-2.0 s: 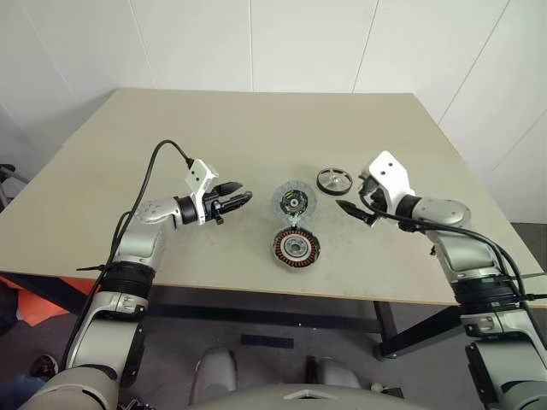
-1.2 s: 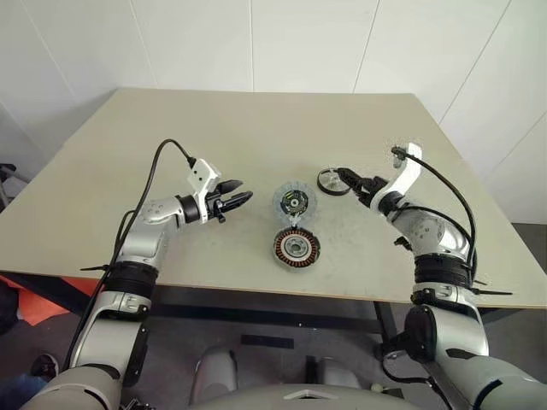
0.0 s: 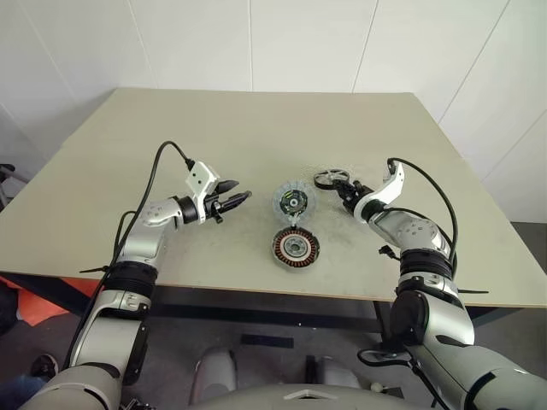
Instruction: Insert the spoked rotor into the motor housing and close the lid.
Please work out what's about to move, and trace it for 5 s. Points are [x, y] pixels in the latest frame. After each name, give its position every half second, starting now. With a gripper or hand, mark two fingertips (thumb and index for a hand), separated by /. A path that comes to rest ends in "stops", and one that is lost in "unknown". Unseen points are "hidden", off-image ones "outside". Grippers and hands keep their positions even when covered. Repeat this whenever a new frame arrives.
spoked metal rotor: [332, 179] [326, 172] [297, 161] [287, 160] [277, 158] [280, 163] [288, 174] [297, 184] stops
left gripper: [251, 193]/[239, 182] [250, 194]/[238, 182] [250, 194]/[238, 182] [249, 195]/[238, 184] [248, 197]/[238, 186] [250, 198]/[240, 187] [253, 199]/[243, 187] [256, 200]/[246, 188] [261, 203]/[251, 191] stops
right gripper: [333, 180]/[338, 187] [329, 175]/[332, 182] [301, 165]/[304, 173] [291, 163]/[294, 170] [281, 160]/[284, 168] [289, 154]/[296, 157] [309, 146]/[320, 141] [328, 138]/[344, 126] [311, 191]/[326, 190] [293, 229]/[315, 253] [298, 237]/[316, 256]
human hand: outside outside outside outside outside outside outside outside outside [499, 173]/[489, 174] [510, 184]/[502, 181]

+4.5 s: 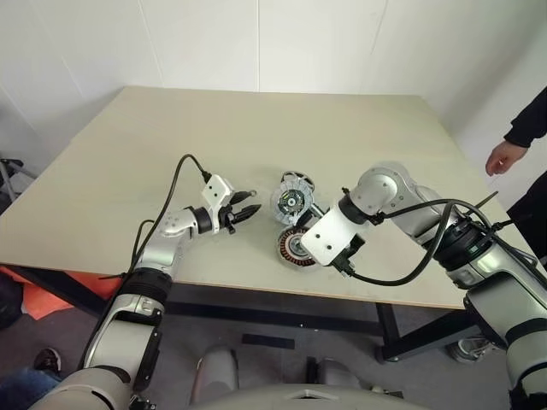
right gripper: [293, 229]/[315, 253] [298, 237]/[316, 256] [303, 244]/[317, 260] [297, 244]/[314, 260] [298, 245]/[316, 261] [291, 243]/[310, 259] [283, 241]/[302, 257] [280, 241]/[298, 257] [288, 240]/[305, 257] [288, 242]/[306, 258] [299, 243]/[318, 259]
human hand: [499, 173]/[489, 174] [510, 184]/[502, 181] [521, 196]/[515, 188] [539, 211]/[531, 201] [521, 209]/[513, 198] [530, 216]/[521, 206] [531, 217]/[523, 207] [532, 220]/[523, 210] [526, 222]/[517, 212] [531, 235]/[520, 224] [515, 213]/[497, 207]

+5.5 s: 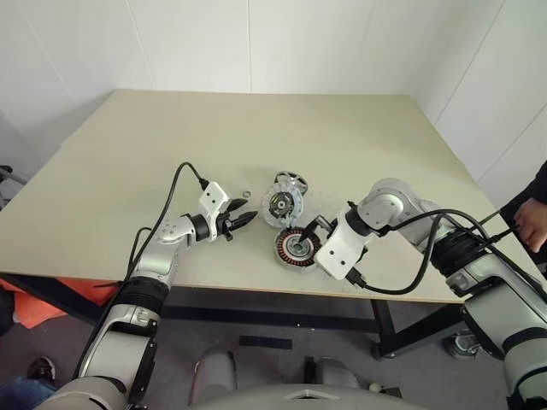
motor housing with copper coils: [298, 249] [298, 249] [298, 249] [298, 249] [298, 249] [302, 247] [306, 246] [319, 247] [325, 221] [329, 206] [326, 221]
round lid with circuit board: [282, 204] [282, 204] [282, 204] [282, 204] [282, 204] [288, 203] [295, 201] [310, 202] [331, 182] [347, 172] [343, 184]
right gripper: [298, 242]/[318, 259] [298, 242]/[318, 259] [299, 242]/[319, 259] [298, 244]/[319, 259] [296, 245]/[319, 259] [302, 245]/[321, 258] [307, 245]/[323, 258] [321, 246]/[333, 258] [324, 224]/[331, 237] [328, 210]/[332, 227] [325, 221]/[330, 241]
human hand: [534, 250]/[522, 239] [535, 221]/[514, 219] [541, 215]/[521, 215] [535, 220]/[521, 214] [532, 225]/[522, 214] [534, 230]/[524, 219] [536, 234]/[526, 224] [534, 234]/[526, 225] [533, 235]/[523, 224] [534, 232]/[525, 222] [528, 218]/[521, 208]

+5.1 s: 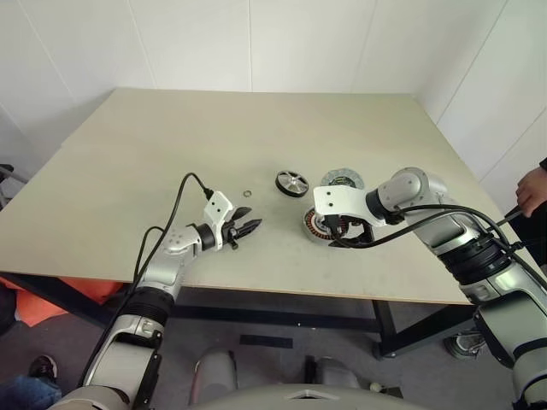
left gripper: [262, 220]/[252, 208] [260, 215]/[249, 204] [254, 202]/[244, 191] [254, 191]/[242, 183] [256, 189]/[243, 184] [257, 191]/[244, 190] [254, 192]/[246, 191] [256, 192]/[251, 190] [270, 194]/[265, 191] [303, 198]/[299, 193] [328, 204]/[323, 199]
right gripper: [325, 224]/[329, 244] [309, 209]/[326, 205] [271, 189]/[290, 173] [267, 183]/[289, 167] [270, 181]/[291, 166] [273, 179]/[294, 164] [274, 177]/[296, 163] [274, 176]/[297, 162] [282, 174]/[304, 160] [318, 169]/[337, 156] [354, 197]/[375, 180]
human hand: [527, 215]/[520, 205] [526, 216]/[517, 206] [530, 218]/[521, 208] [531, 221]/[523, 210] [530, 223]/[522, 212] [529, 225]/[521, 213] [534, 229]/[524, 217] [539, 234]/[529, 221] [541, 235]/[530, 222] [543, 236]/[533, 222] [545, 239]/[537, 224]

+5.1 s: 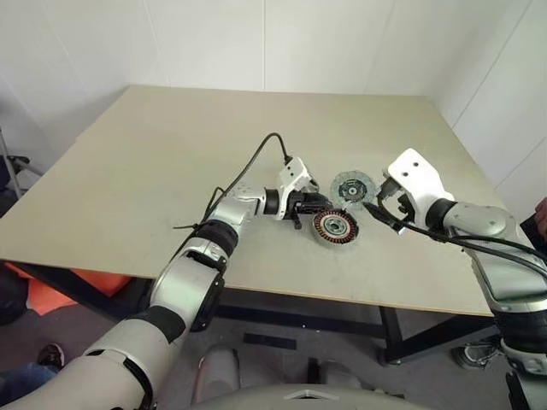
small metal ring: hidden [343, 217] [341, 223] [340, 225] stops
left gripper: [332, 205]/[328, 200] [344, 217]/[340, 211] [343, 223]/[341, 217] [342, 225]/[340, 220] [342, 227]/[340, 222] [342, 228]/[339, 223] [342, 229]/[338, 220] [342, 225]/[334, 207] [326, 194]/[318, 182] [285, 196]/[276, 186] [283, 196]/[273, 186]
right gripper: [362, 202]/[383, 185] [362, 218]/[386, 200] [366, 222]/[387, 207] [369, 220]/[386, 208] [370, 220]/[386, 209] [370, 220]/[386, 209] [370, 219]/[387, 208] [367, 216]/[382, 206] [351, 213]/[359, 204] [340, 223]/[348, 214] [333, 224]/[341, 217]
human hand: [545, 239]/[538, 225] [545, 238]/[538, 224] [545, 238]/[540, 225] [545, 236]/[538, 224] [537, 228]/[530, 215] [530, 220]/[522, 208] [526, 217]/[518, 206] [526, 217]/[518, 206] [525, 217]/[518, 206] [528, 221]/[520, 210] [529, 219]/[518, 210]

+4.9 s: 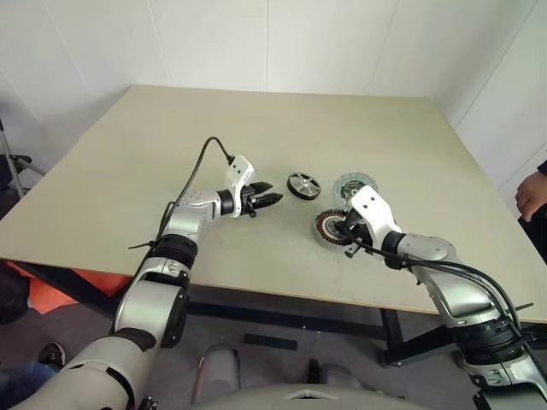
left gripper: [283, 196]/[273, 185] [283, 197]/[273, 187] [283, 197]/[273, 187] [281, 198]/[270, 187] [278, 198]/[268, 188] [278, 200]/[268, 191] [278, 201]/[268, 191] [278, 201]/[267, 191] [276, 196]/[265, 188] [278, 179]/[267, 177] [301, 180]/[294, 179]
right gripper: [334, 225]/[342, 218] [330, 223]/[338, 216] [330, 214]/[337, 209] [328, 219]/[335, 214] [327, 219]/[334, 214] [328, 214]/[335, 209] [328, 219]/[335, 213] [329, 209]/[336, 204] [325, 214]/[331, 206] [325, 189]/[332, 181] [328, 189]/[336, 181]
human hand: [526, 220]/[518, 209] [540, 212]/[517, 215] [526, 226]/[515, 215] [532, 219]/[516, 215] [538, 212]/[516, 215] [539, 217]/[516, 219] [537, 215]/[514, 218] [540, 214]/[517, 217] [537, 215]/[517, 214] [529, 222]/[522, 211] [530, 223]/[522, 212]

